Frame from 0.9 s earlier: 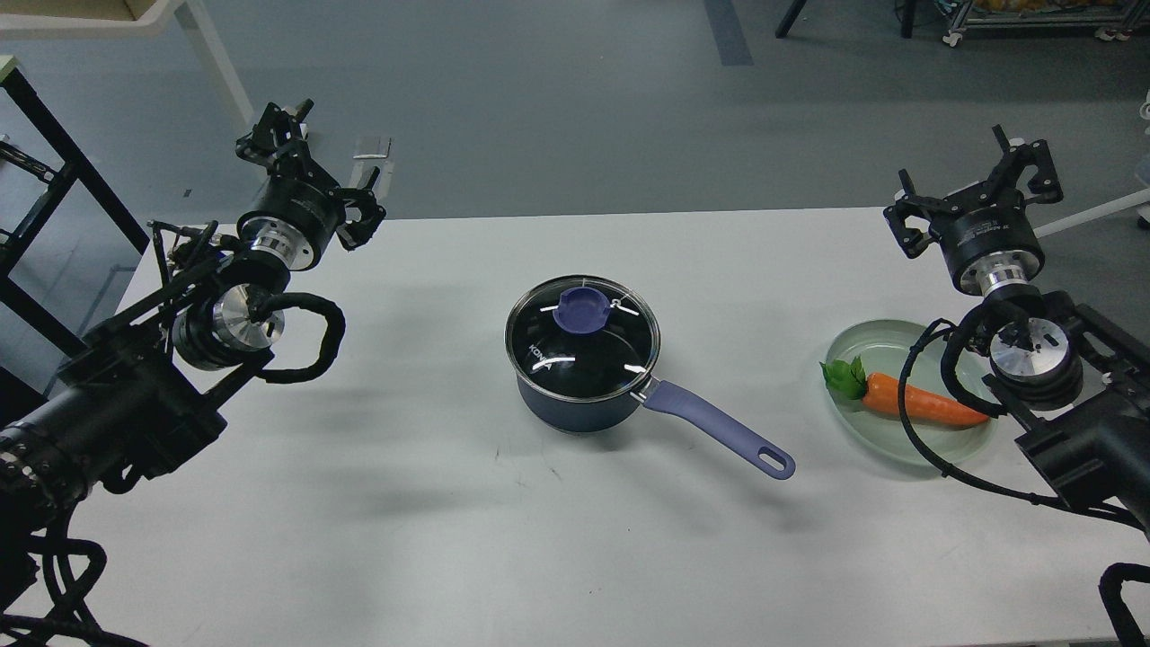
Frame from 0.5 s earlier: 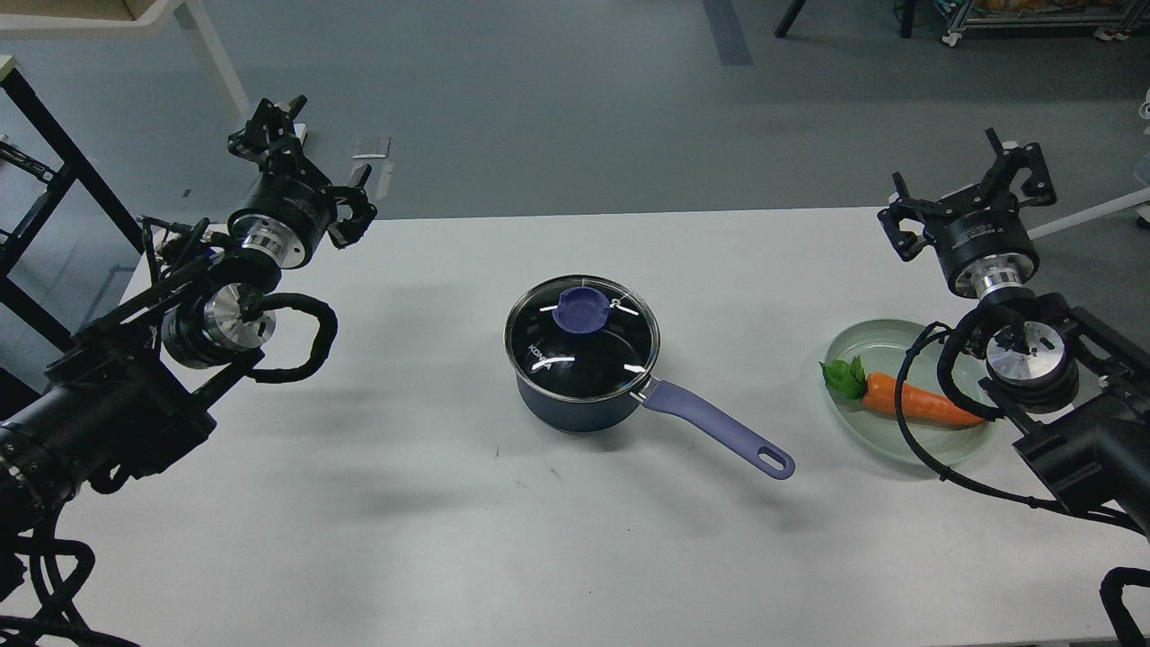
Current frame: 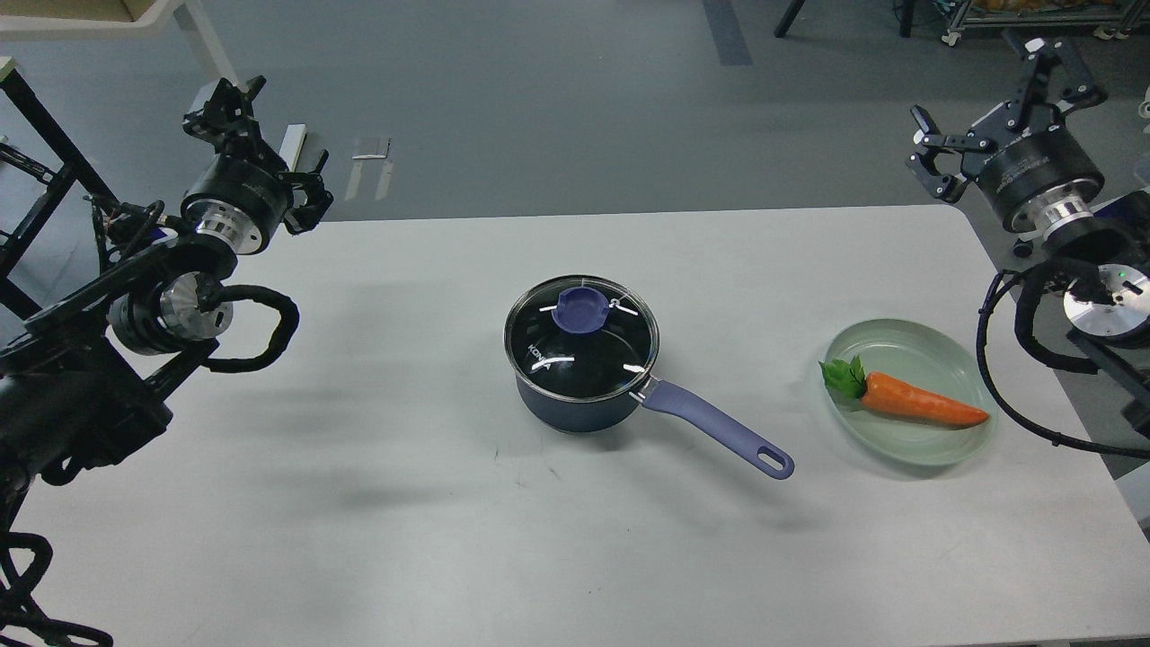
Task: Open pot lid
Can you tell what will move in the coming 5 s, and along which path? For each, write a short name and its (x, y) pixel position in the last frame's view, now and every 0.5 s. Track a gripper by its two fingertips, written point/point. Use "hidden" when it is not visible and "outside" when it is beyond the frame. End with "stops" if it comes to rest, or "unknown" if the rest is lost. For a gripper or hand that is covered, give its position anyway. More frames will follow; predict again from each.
glass lid with purple knob: (582, 336) (582, 336) (582, 336) (582, 336) (578, 340) (569, 345) (562, 349) (562, 349) (561, 349) (554, 346) (547, 339)
blue saucepan with purple handle: (611, 370) (611, 370) (611, 370) (611, 370) (606, 375) (599, 380) (593, 383) stops
robot's left gripper: (254, 81)/(313, 148) (242, 68)/(303, 137) (218, 54)/(281, 125) (206, 44)/(271, 117) (209, 44)/(272, 117) (303, 30)/(337, 110) (506, 64)/(473, 104) (600, 279)/(552, 236) (600, 346)/(558, 293) (591, 344)/(553, 296) (584, 326)/(564, 300)
robot's right gripper: (1002, 32)/(919, 102) outside/(816, 83) (630, 246)/(686, 246) (669, 431)/(708, 386) (686, 452)/(709, 423) (694, 455)/(705, 440) (685, 449)/(695, 436) stops

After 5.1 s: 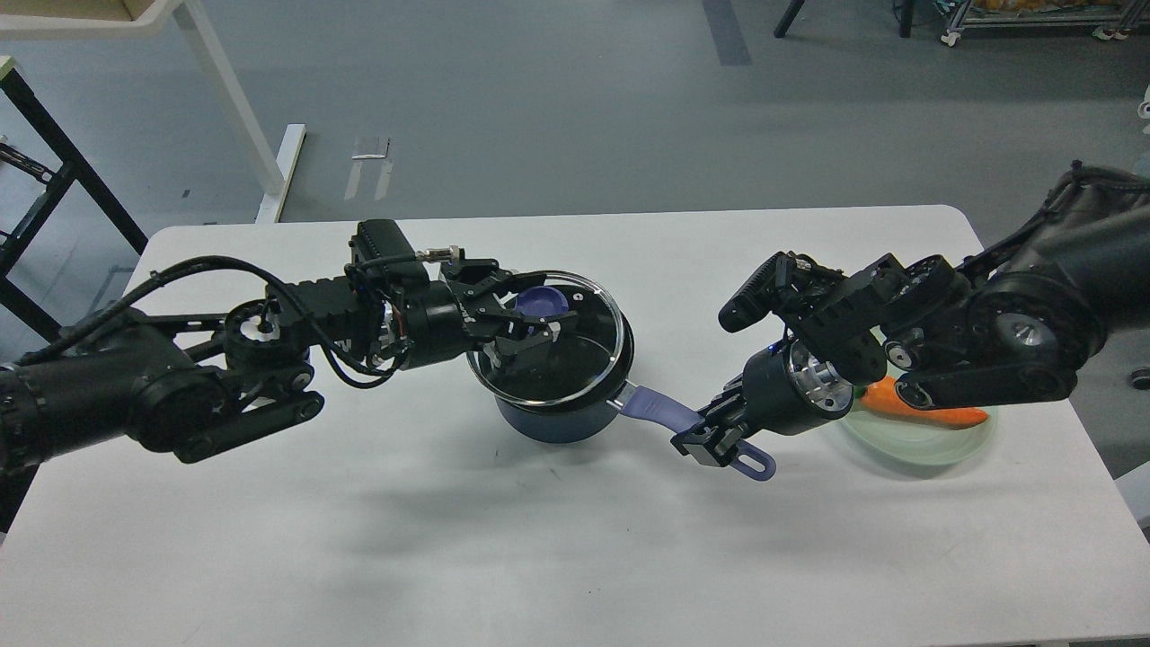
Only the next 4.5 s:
glass lid with purple knob: (546, 338) (466, 307) (282, 330) (257, 371) (257, 384) stops
robot's left gripper: (577, 318)/(556, 292) (488, 280)/(466, 256) (294, 300)/(266, 285) (269, 345)/(239, 332) (275, 356)/(225, 335) (241, 252)/(179, 251) (212, 143)/(188, 194) (298, 117)/(316, 184) (261, 99)/(311, 163) (235, 133)/(296, 189)
robot's right gripper: (679, 443)/(689, 429) (679, 443)/(690, 429) (678, 444)/(689, 430) (675, 446)/(686, 431) (676, 447)/(687, 431) (663, 442)/(703, 392) (702, 168)/(755, 167) (926, 69)/(913, 141) (1001, 48)/(932, 118) (926, 82)/(848, 134)

